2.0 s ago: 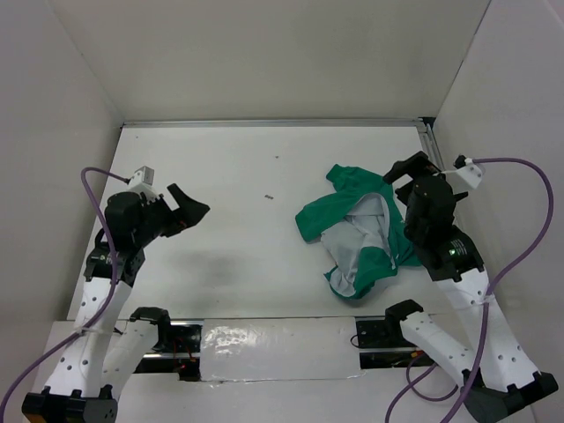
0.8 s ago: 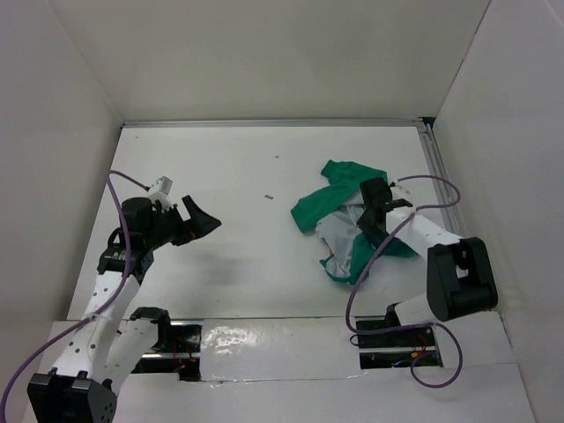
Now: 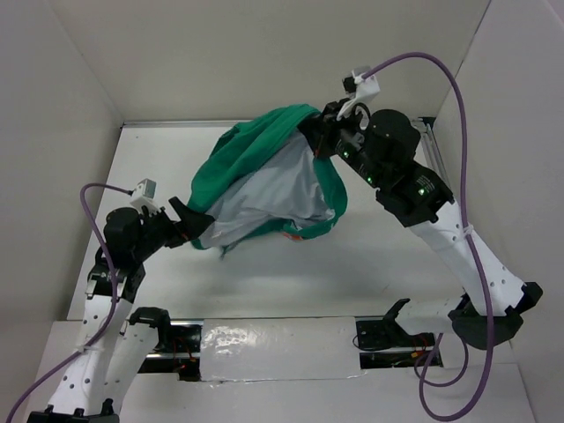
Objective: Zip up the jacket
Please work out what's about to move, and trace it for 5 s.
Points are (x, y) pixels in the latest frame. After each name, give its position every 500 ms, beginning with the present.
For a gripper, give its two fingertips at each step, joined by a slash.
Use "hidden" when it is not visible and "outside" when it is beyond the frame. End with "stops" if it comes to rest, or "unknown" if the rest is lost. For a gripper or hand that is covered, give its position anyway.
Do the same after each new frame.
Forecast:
green jacket with grey lining: (267, 181) (281, 237) (281, 238) (285, 227) (293, 218) (304, 233) (297, 236) (296, 236) (296, 236) (295, 229) (310, 184)
robot's left gripper: (192, 224)/(212, 217) (193, 230)/(213, 218) (212, 230)/(234, 218) (229, 219)/(229, 219) (212, 248)/(212, 248) (223, 282)/(246, 273) (249, 190)/(275, 191) (260, 171)/(281, 181) (290, 174)/(298, 181) (280, 163)/(280, 163) (226, 151)/(226, 151)
robot's right gripper: (301, 121)/(302, 121) (312, 171)/(339, 173) (339, 201)/(364, 211) (344, 221)/(344, 221) (362, 143)/(362, 143) (336, 152)/(360, 160) (355, 182)/(379, 188) (351, 182)/(374, 187) (350, 180)/(360, 183) (352, 165)/(352, 165) (416, 166)/(416, 166)

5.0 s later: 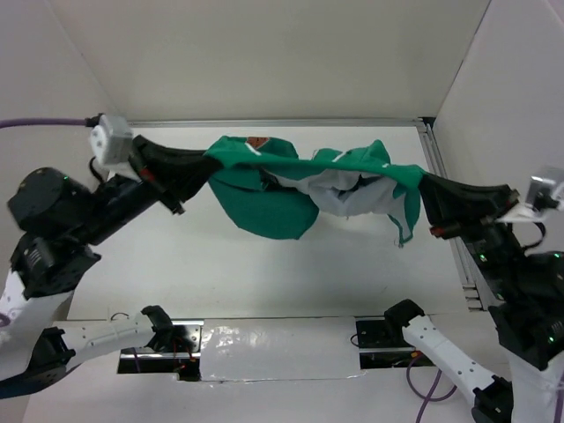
green jacket with grey lining: (310, 183) (304, 250) (301, 223) (298, 221) (296, 220) (303, 216) (305, 217) (294, 216) (283, 218) (281, 222) (279, 222)
robot's left gripper: (226, 152)/(226, 152) (249, 149)/(249, 149) (241, 174)/(262, 172) (207, 204)/(229, 197) (191, 246)/(212, 229) (203, 253)/(225, 238) (234, 242)/(257, 233) (223, 229)/(223, 229) (161, 195)/(185, 177) (214, 240)/(240, 231) (249, 272)/(276, 282)
robot's right gripper: (417, 166)/(417, 166) (389, 138)/(389, 138) (321, 168)/(340, 173) (276, 200)/(300, 196) (267, 248)/(270, 247) (300, 201)/(301, 201) (326, 214)/(330, 215) (321, 216)/(322, 216) (279, 239)/(284, 240) (289, 213)/(314, 218) (320, 230)/(345, 240)

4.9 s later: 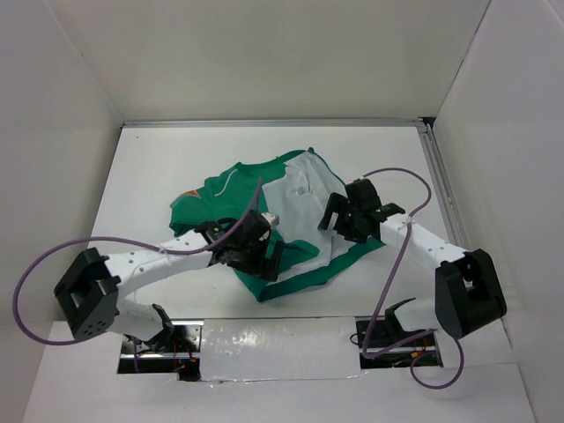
green jacket with grey lining: (279, 222) (279, 222) (271, 224) (268, 233) (268, 234) (268, 233) (266, 226) (255, 238) (253, 240) (255, 238) (257, 234)
robot's left gripper: (249, 268)/(275, 277) (255, 281)/(257, 282) (231, 280)/(232, 280) (205, 309)/(236, 302) (230, 260)/(258, 255) (223, 246)/(245, 233) (224, 235)/(244, 221) (200, 241)/(219, 223) (204, 252)/(225, 236) (220, 258)/(241, 244) (223, 250)/(243, 234)
robot's right gripper: (319, 227)/(344, 237) (325, 231)/(347, 244) (326, 226)/(346, 241) (327, 211)/(351, 223) (370, 230)/(390, 251) (355, 231)/(369, 244) (344, 211)/(344, 211) (252, 271)/(252, 271) (265, 256)/(288, 235) (316, 251)/(340, 254) (318, 253)/(318, 253)

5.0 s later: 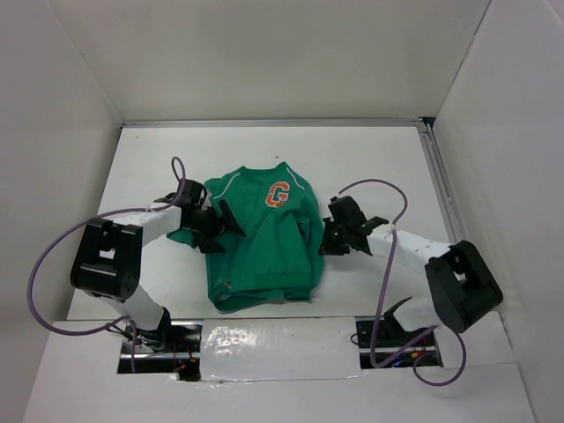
green jacket with grey lining: (257, 234) (264, 232) (267, 233) (267, 233) (279, 211) (283, 204) (283, 204) (283, 205) stops
robot's left gripper: (223, 249)/(243, 234) (221, 243)/(241, 228) (225, 232)/(247, 221) (225, 275)/(248, 264) (237, 245)/(259, 235) (221, 262)/(244, 250) (216, 266)/(238, 254) (222, 268)/(244, 257) (228, 263)/(251, 253) (266, 254)/(292, 253) (278, 260)/(304, 260)
robot's right gripper: (320, 251)/(320, 251) (373, 195)/(381, 198) (329, 212)/(359, 217) (297, 262)/(307, 261) (323, 209)/(331, 211) (272, 231)/(294, 227) (263, 246)/(284, 241) (278, 242)/(282, 242) (315, 229)/(316, 230) (332, 234)/(333, 234) (331, 239)/(331, 239)

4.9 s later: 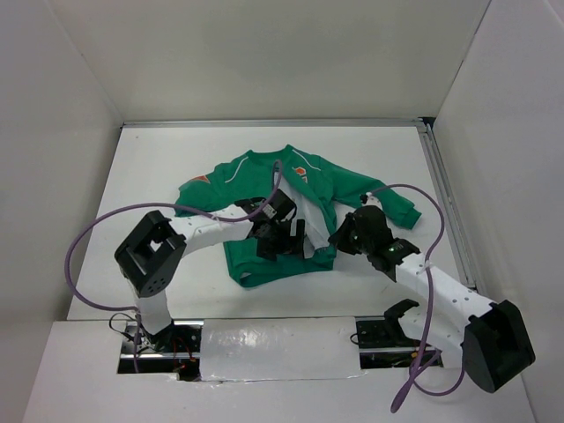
green jacket with grey lining: (284, 209) (284, 209) (284, 209) (284, 210) (285, 214) (285, 215) (286, 216) (285, 216) (285, 222) (285, 228) (285, 231)
robot's left gripper: (276, 259)/(302, 259) (277, 261)/(302, 260) (277, 261)/(295, 260) (275, 260)/(287, 259) (267, 261)/(283, 262) (279, 259)/(299, 260) (281, 265)/(299, 265) (282, 264)/(282, 264) (274, 253)/(274, 253) (272, 248)/(272, 248) (273, 247)/(273, 247)
robot's right gripper: (331, 239)/(331, 239) (331, 239)/(331, 240) (327, 242)/(327, 242) (322, 243)/(322, 243) (303, 250)/(304, 250) (316, 245)/(316, 245) (319, 246)/(319, 246) (321, 248)/(321, 248) (306, 255)/(307, 254) (288, 255)/(289, 255) (281, 252)/(281, 252)

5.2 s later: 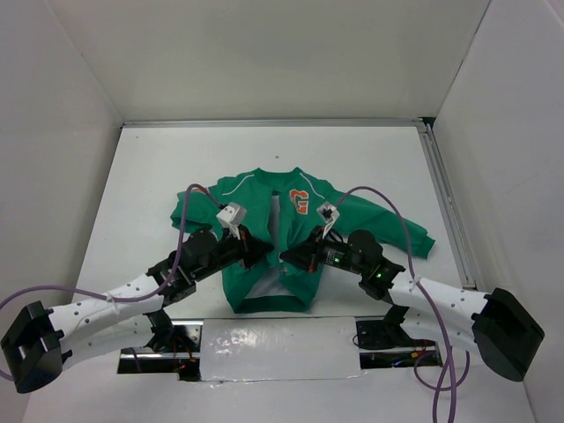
robot's left gripper: (272, 245)/(272, 245) (270, 247)/(270, 247) (271, 246)/(271, 246) (273, 249)/(273, 249) (274, 252)/(274, 252) (256, 267)/(256, 267) (251, 272)/(251, 272) (255, 273)/(255, 273) (266, 265)/(266, 265) (264, 257)/(264, 257) (269, 260)/(269, 260)
robot's right gripper: (280, 254)/(280, 254) (283, 250)/(283, 250) (282, 253)/(282, 253) (281, 252)/(281, 252) (281, 254)/(281, 254) (284, 282)/(288, 279) (282, 293)/(289, 289) (283, 288)/(283, 288) (283, 272)/(283, 272) (282, 281)/(282, 281) (282, 281)/(282, 281)

